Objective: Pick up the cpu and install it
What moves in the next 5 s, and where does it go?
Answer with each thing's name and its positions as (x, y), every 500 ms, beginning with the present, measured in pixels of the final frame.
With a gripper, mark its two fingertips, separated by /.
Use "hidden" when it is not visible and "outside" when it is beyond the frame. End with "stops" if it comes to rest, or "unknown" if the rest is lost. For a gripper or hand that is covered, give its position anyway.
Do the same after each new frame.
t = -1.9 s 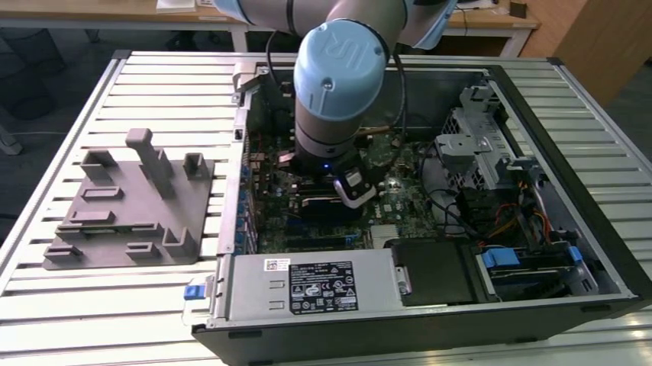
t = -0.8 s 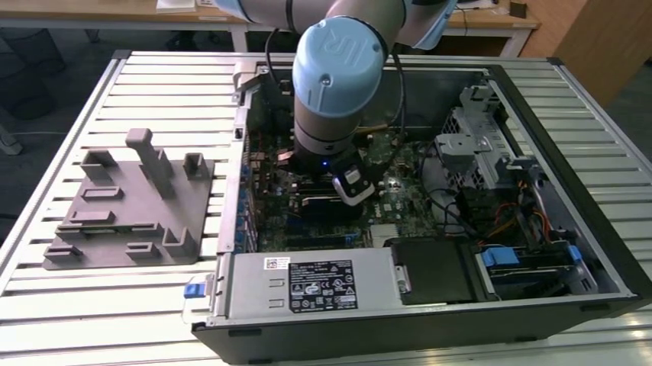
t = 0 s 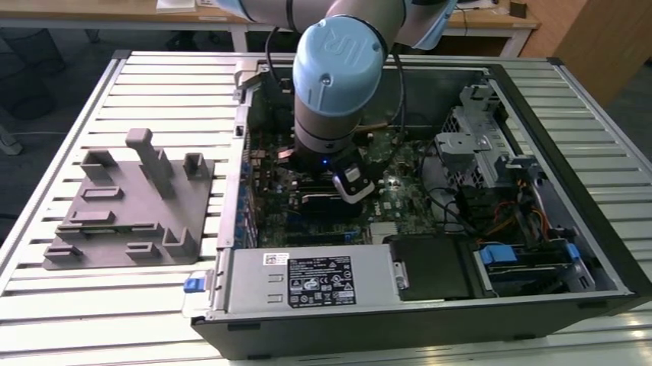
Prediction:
gripper: (316, 185)/(316, 185) (316, 182)/(316, 182) (316, 182)/(316, 182) (316, 182)/(316, 182) (316, 182)/(316, 183) (316, 183)/(316, 183) (316, 181)/(316, 181) (316, 174)/(316, 174) (316, 167)/(316, 167) (318, 164)/(317, 164) (326, 163)/(326, 163)

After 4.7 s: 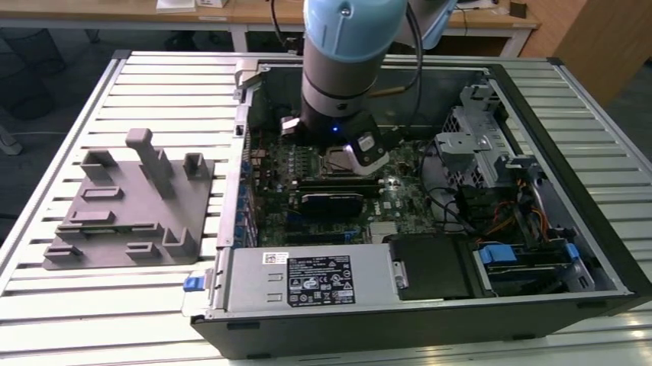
gripper: (321, 163)/(320, 163) (329, 163)/(329, 163) (332, 164)/(332, 164) (333, 167)/(333, 167) (334, 170)/(334, 170) (335, 173)/(335, 173) (334, 176)/(333, 176) (330, 178)/(329, 178) (327, 181)/(327, 181) stops

